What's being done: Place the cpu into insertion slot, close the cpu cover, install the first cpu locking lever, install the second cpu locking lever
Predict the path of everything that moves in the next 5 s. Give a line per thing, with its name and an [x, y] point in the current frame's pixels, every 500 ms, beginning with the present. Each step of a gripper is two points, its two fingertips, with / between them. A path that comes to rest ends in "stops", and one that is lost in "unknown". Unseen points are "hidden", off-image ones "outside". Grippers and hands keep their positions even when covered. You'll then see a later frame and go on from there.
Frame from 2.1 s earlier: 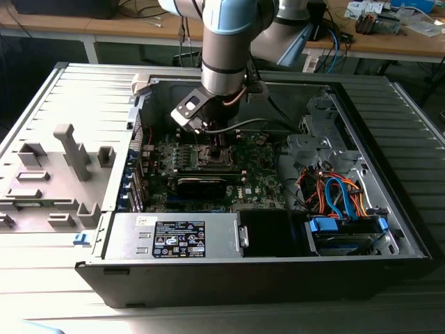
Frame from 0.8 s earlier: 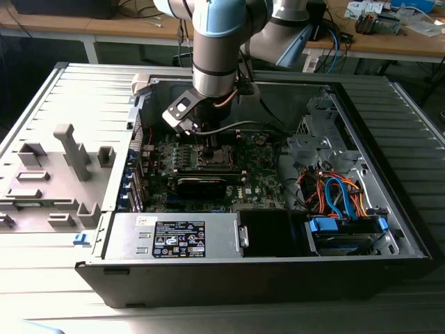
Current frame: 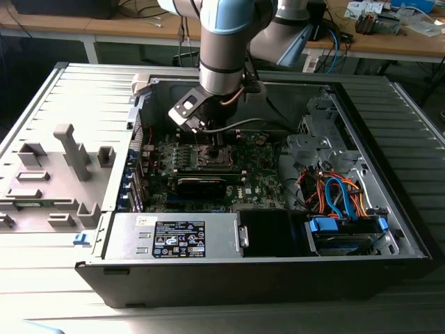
gripper: [213, 154]/[213, 154] [219, 154]/[219, 153] [220, 148]/[220, 148] [221, 144]/[221, 143] stops

